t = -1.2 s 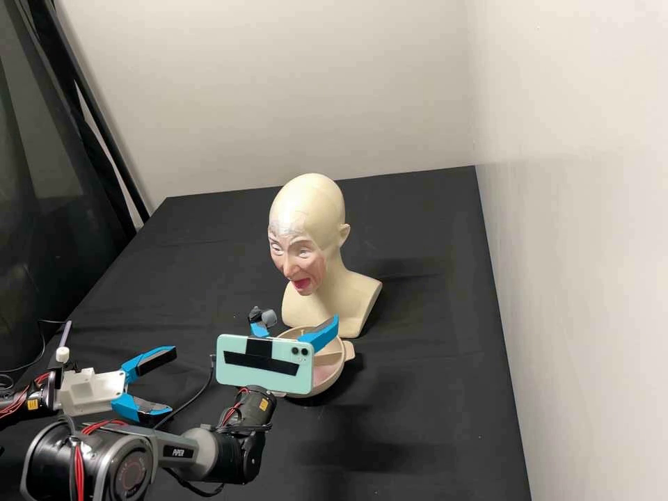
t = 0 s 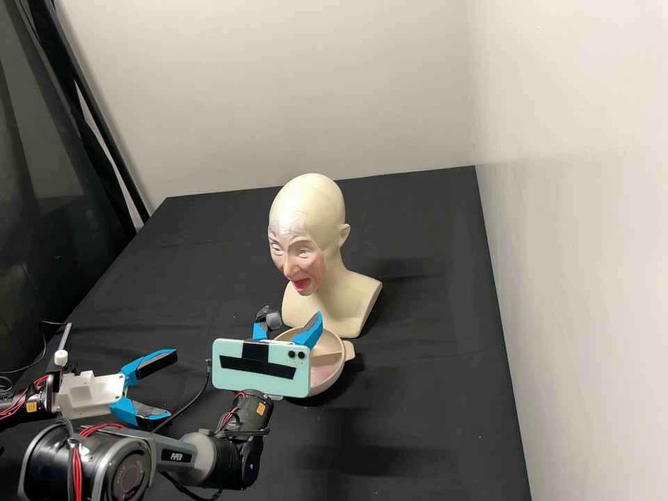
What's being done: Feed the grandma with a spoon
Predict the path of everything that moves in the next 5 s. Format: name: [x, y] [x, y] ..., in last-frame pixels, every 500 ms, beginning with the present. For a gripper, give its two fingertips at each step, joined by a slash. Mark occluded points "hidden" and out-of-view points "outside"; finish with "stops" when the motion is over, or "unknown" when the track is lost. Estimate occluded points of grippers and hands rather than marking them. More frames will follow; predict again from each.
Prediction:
left gripper: [176, 356]/[170, 414] [176, 356]/[169, 416] [176, 358]/[169, 418] [177, 361]/[169, 421] [178, 364]/[169, 425] [178, 367]/[169, 428] [178, 367]/[169, 429] [178, 366]/[169, 430] [180, 366]/[171, 428] stops
right gripper: [266, 308]/[318, 312] [278, 322]/[313, 325] [290, 347]/[314, 348] [293, 353]/[312, 354] [295, 352]/[310, 353] [296, 352]/[307, 353] [293, 329]/[303, 330] [288, 299]/[299, 300] [292, 280]/[301, 281] [295, 278]/[304, 279] [290, 273]/[300, 274]

